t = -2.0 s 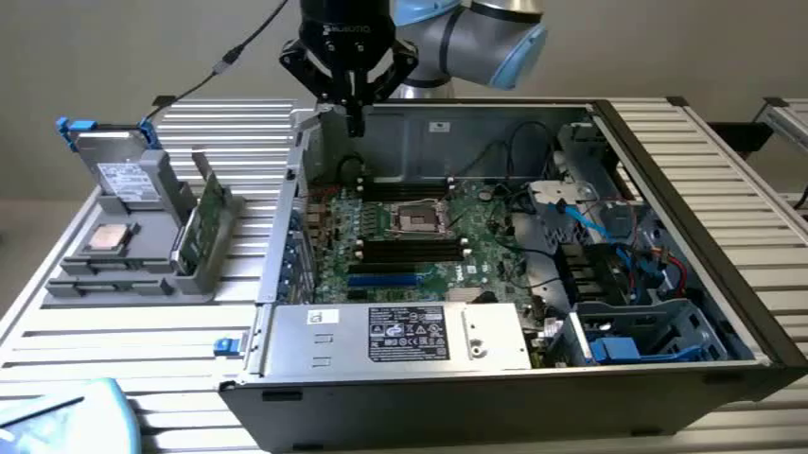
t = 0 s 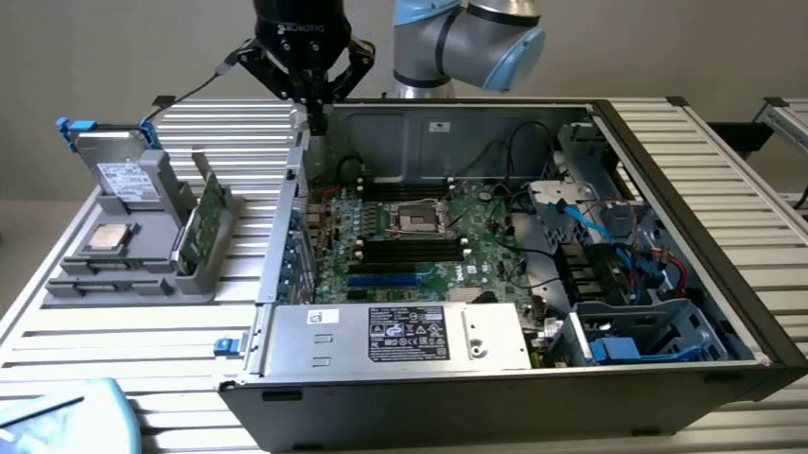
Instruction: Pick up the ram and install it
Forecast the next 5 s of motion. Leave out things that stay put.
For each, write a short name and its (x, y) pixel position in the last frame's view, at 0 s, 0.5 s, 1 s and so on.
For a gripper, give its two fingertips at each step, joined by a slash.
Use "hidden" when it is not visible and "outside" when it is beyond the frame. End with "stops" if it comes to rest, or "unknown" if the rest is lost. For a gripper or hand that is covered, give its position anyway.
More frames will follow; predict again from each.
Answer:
gripper: (325, 129)/(324, 129) (304, 129)/(304, 129) (284, 129)/(284, 129) (265, 129)/(264, 129) (245, 131)/(245, 131) (226, 133)/(226, 133) (206, 134)/(206, 134) (186, 134)/(186, 134) (167, 137)/(166, 137) (148, 141)/(147, 141) (128, 143)/(128, 143)

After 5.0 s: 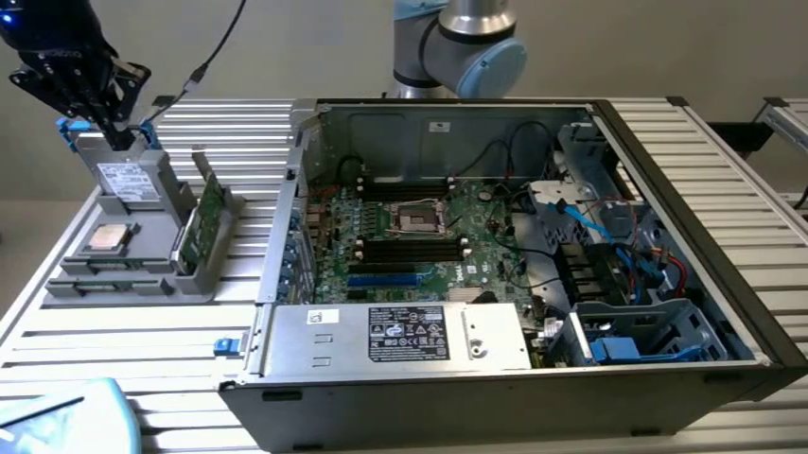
gripper: (128, 143)/(128, 143) (108, 144)/(107, 144) (100, 144)/(100, 144) (100, 144)/(100, 144) (100, 144)/(100, 144) (99, 144)/(99, 144) (87, 146)/(87, 146) (84, 146)/(83, 146) stops

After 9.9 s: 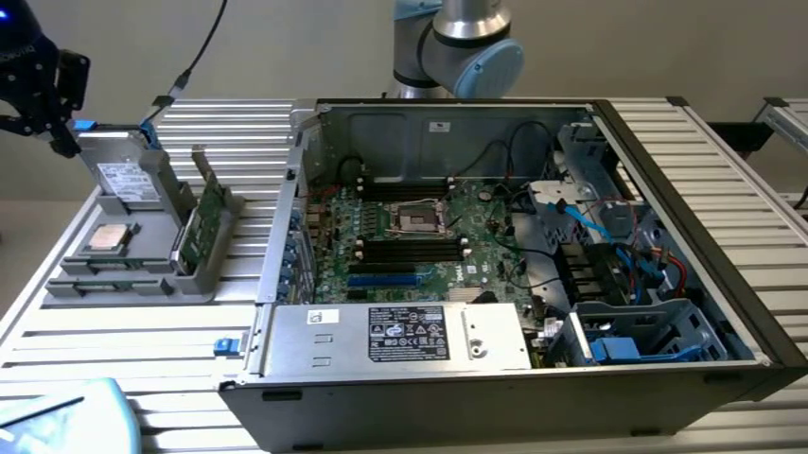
gripper: (69, 149)/(69, 150) (68, 150)/(68, 150) (67, 150)/(67, 151) (67, 151)/(66, 151) (66, 152)/(66, 152) (65, 152)/(65, 152) (65, 152)/(65, 153) (70, 147)/(60, 158) (70, 145)/(54, 163) (61, 156)/(44, 176) (55, 170)/(37, 191)

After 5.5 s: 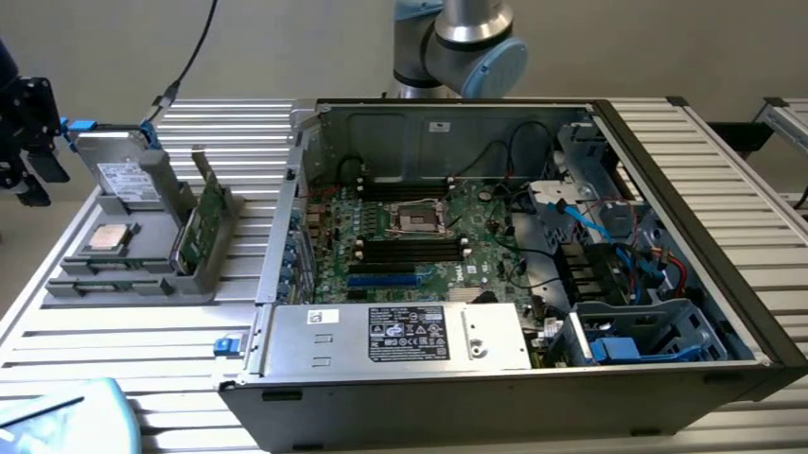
gripper: (57, 180)/(40, 201) (61, 187)/(45, 208) (65, 193)/(50, 214) (69, 199)/(55, 220) (72, 207)/(59, 228) (73, 218)/(60, 240) (81, 227)/(69, 249) (87, 232)/(75, 254) (91, 237)/(79, 259) (95, 243)/(83, 265) (99, 248)/(87, 270)

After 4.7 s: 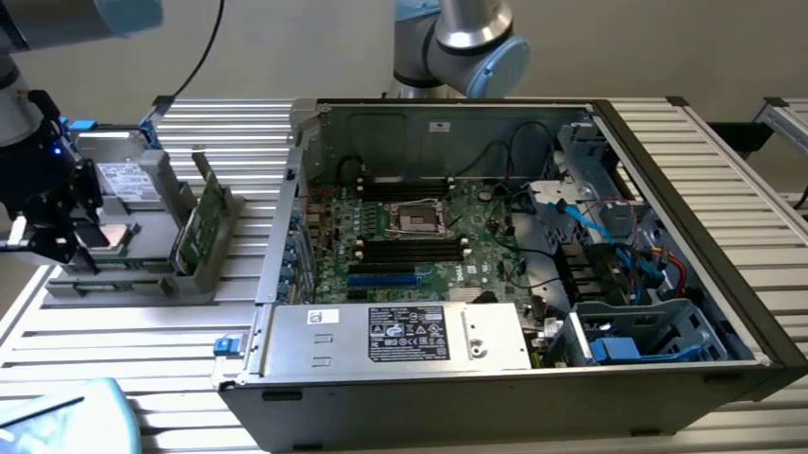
gripper: (96, 245)/(85, 267) (100, 250)/(88, 272) (104, 254)/(92, 276) (107, 259)/(95, 281) (111, 264)/(99, 286) (115, 269)/(103, 290) (119, 273)/(107, 294) stops

